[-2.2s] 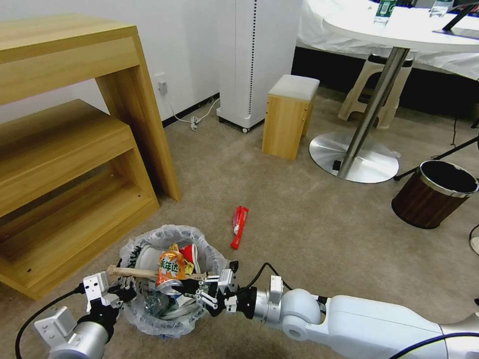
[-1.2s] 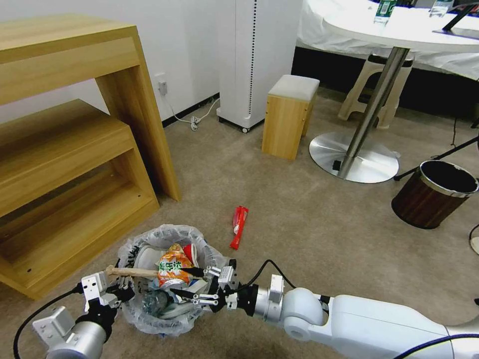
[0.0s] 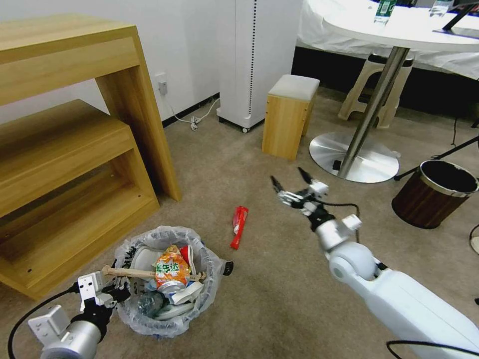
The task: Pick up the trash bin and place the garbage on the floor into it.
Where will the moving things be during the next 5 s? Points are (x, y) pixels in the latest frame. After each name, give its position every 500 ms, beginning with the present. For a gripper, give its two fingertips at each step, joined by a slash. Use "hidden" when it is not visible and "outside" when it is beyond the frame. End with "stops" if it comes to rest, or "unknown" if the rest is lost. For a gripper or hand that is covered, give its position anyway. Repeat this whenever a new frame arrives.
trash bin with plastic liner: (169, 281) (158, 277) (145, 274) (141, 271) (142, 271) (145, 271) (147, 272) (149, 274) (151, 276) stops
crushed orange soda can: (171, 272) (162, 268) (148, 266) (144, 263) (146, 263) (148, 263) (150, 265) (152, 266) (154, 269) stops
red plastic wrapper: (239, 227) (239, 227) (239, 227) (239, 227) (239, 233) (239, 240) (239, 249) (239, 257) stops
robot's left gripper: (132, 268)/(133, 267) (123, 264)/(123, 264) (109, 264)/(110, 264) (106, 260)/(106, 260) (107, 261)/(107, 261) (109, 261)/(109, 261) (112, 262)/(112, 262) (113, 263)/(113, 263) (117, 266)/(117, 265) (115, 269)/(116, 269) (115, 271)/(116, 271)
robot's right gripper: (301, 169)/(274, 178) (338, 180)/(309, 188) (345, 186)/(316, 193) (346, 188)/(316, 195) (340, 188)/(311, 195) (336, 186)/(308, 194) (330, 188)/(302, 196) (314, 193)/(287, 200) (294, 209)/(269, 210) (268, 238)/(245, 230) (260, 250)/(237, 242)

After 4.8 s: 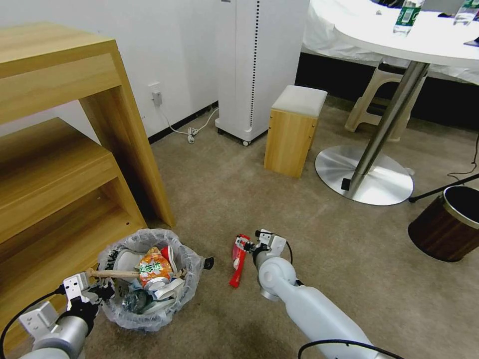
red plastic wrapper: (239, 260) (239, 260) (239, 260) (239, 260) (240, 260) (243, 261) (241, 250) (228, 223) (215, 196) (192, 209) (167, 231)
robot's right gripper: (261, 245)/(238, 237) (260, 256)/(237, 249) (258, 258)/(236, 253) (249, 259)/(227, 255) (253, 261)/(233, 258) (250, 261)/(240, 260) (250, 261)/(250, 261) (261, 229)/(261, 229) (228, 185)/(228, 185) (183, 213)/(182, 213) (171, 233)/(171, 234)

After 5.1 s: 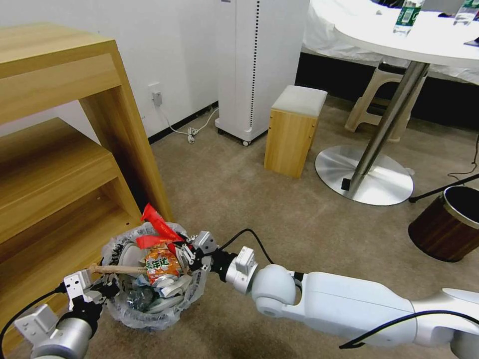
trash bin with plastic liner: (155, 276) (155, 274) (156, 274) (156, 277) (155, 281) (154, 286) (150, 292) (146, 292) (144, 292) (142, 294) (136, 296)
crushed orange soda can: (162, 268) (162, 267) (159, 268) (159, 270) (159, 275) (157, 279) (152, 283) (147, 283) (143, 283) (141, 284) (139, 287)
red plastic wrapper: (162, 236) (153, 235) (153, 254) (165, 250) (166, 254) (168, 261) (162, 265) (156, 263) (150, 264) (147, 263) (141, 266)
robot's left gripper: (120, 265)/(121, 265) (120, 265)/(121, 265) (121, 264)/(121, 264) (121, 266)/(121, 266) (122, 270)/(123, 270) (120, 276)/(120, 276) (117, 277)/(118, 277) (114, 283)/(115, 283) (112, 290)/(112, 290) (106, 295)/(115, 291) (95, 307)/(118, 298)
robot's right gripper: (170, 236)/(170, 237) (158, 234)/(158, 234) (159, 255)/(159, 255) (173, 249)/(163, 262) (182, 232)/(159, 261) (209, 183)/(179, 206) (279, 156)/(247, 170) (315, 164)/(281, 176) (314, 167)/(280, 179) (312, 167)/(278, 179) (304, 168)/(271, 181)

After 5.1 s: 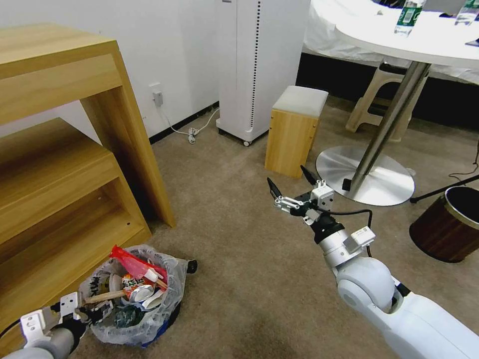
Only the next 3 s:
robot's left gripper: (94, 309)/(117, 300) (94, 306)/(117, 297) (91, 305)/(115, 295) (89, 306)/(114, 297) (91, 304)/(116, 295) (78, 273)/(107, 266) (69, 261)/(110, 253)
robot's right gripper: (302, 168)/(269, 180) (297, 168)/(264, 181) (294, 169)/(261, 182) (290, 169)/(258, 182) (294, 172)/(260, 185) (344, 158)/(309, 160) (371, 168)/(337, 164)

